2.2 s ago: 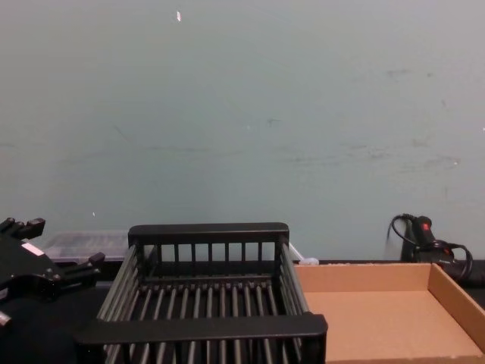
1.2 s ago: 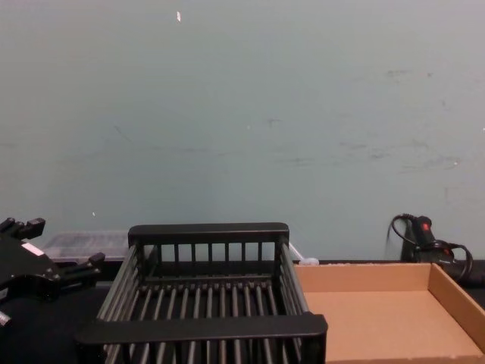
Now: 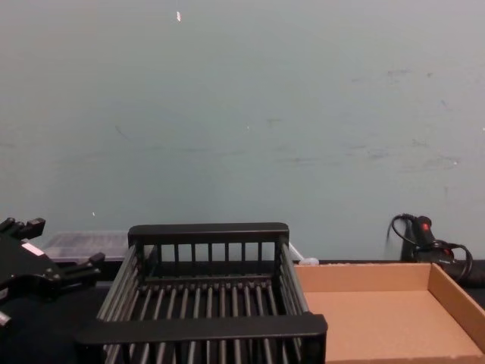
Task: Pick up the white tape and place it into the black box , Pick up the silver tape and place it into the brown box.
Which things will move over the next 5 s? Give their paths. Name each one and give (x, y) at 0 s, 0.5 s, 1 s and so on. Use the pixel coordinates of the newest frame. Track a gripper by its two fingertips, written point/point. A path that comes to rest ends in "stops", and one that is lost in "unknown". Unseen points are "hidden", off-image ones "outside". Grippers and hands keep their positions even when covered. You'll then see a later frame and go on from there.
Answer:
silver tape roll: hidden hidden (483, 296) (464, 292) (450, 290) (452, 301) (454, 329) (454, 335) stops
right gripper: outside outside outside (470, 272)/(476, 266) (456, 270)/(465, 263) (453, 272)/(469, 262) (443, 277)/(478, 258) (439, 286)/(479, 265) (435, 296)/(479, 274) (433, 303)/(479, 279) outside

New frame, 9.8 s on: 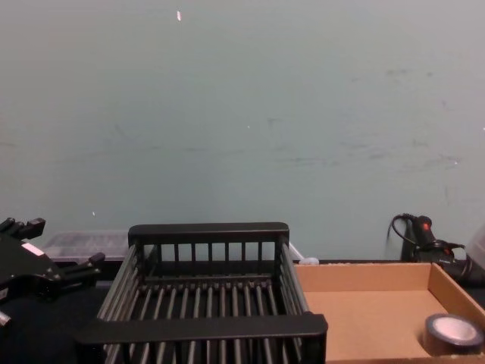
white tape roll: hidden hidden hidden (426, 344) (402, 299) (343, 281) (284, 263) (250, 259) (248, 258) (248, 324) (248, 340)
right gripper: outside outside outside (440, 320)/(449, 312) (415, 274)/(423, 265) (357, 256)/(365, 248) (299, 239)/(307, 231) (266, 235)/(274, 227) (264, 235)/(271, 228) (259, 238)/(274, 226) (250, 243)/(282, 221)

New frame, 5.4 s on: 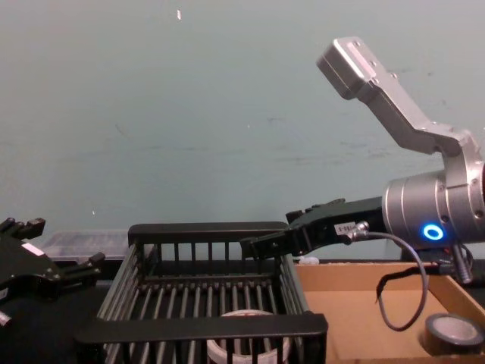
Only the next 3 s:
right gripper: (242, 248)/(289, 218) (289, 231)/(338, 205) (356, 250)/(405, 222) (385, 284)/(441, 257) stops

